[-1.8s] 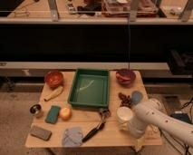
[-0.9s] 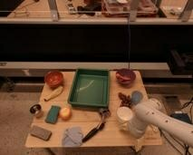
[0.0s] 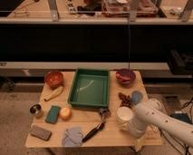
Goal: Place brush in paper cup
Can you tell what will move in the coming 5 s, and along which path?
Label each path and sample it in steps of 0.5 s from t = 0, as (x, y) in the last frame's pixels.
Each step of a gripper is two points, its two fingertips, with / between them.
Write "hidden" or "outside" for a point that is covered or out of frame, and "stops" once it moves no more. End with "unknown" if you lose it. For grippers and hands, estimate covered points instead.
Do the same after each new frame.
black-handled dish brush: (97, 126) (97, 126) (97, 126) (97, 126) (97, 126) (97, 126) (97, 126) (97, 126) (96, 127) (95, 127) (98, 121)
robot's right gripper: (135, 148)/(120, 128) (136, 145)/(120, 126) (133, 131)/(117, 112) (122, 123)/(107, 104) (114, 122)/(98, 105) (111, 126)/(93, 111) (106, 131)/(87, 118) (104, 130)/(88, 117) (99, 128)/(93, 124) (99, 128)/(98, 128) (102, 122)/(100, 122)

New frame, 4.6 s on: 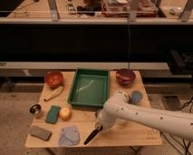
black-handled dish brush: (96, 127) (99, 120) (115, 107) (116, 106) (116, 105) (117, 105) (119, 105) (121, 106) (119, 107) (117, 110) (117, 110)
robot's right gripper: (100, 128)/(98, 127) (103, 121)/(101, 120) (118, 109)/(117, 108) (120, 108)/(119, 107) (119, 106)/(118, 105) (120, 107)/(119, 106) (122, 107)/(121, 106) (123, 107)/(123, 106) (122, 109)/(121, 108) (119, 111)/(118, 109) (123, 116)/(114, 105)

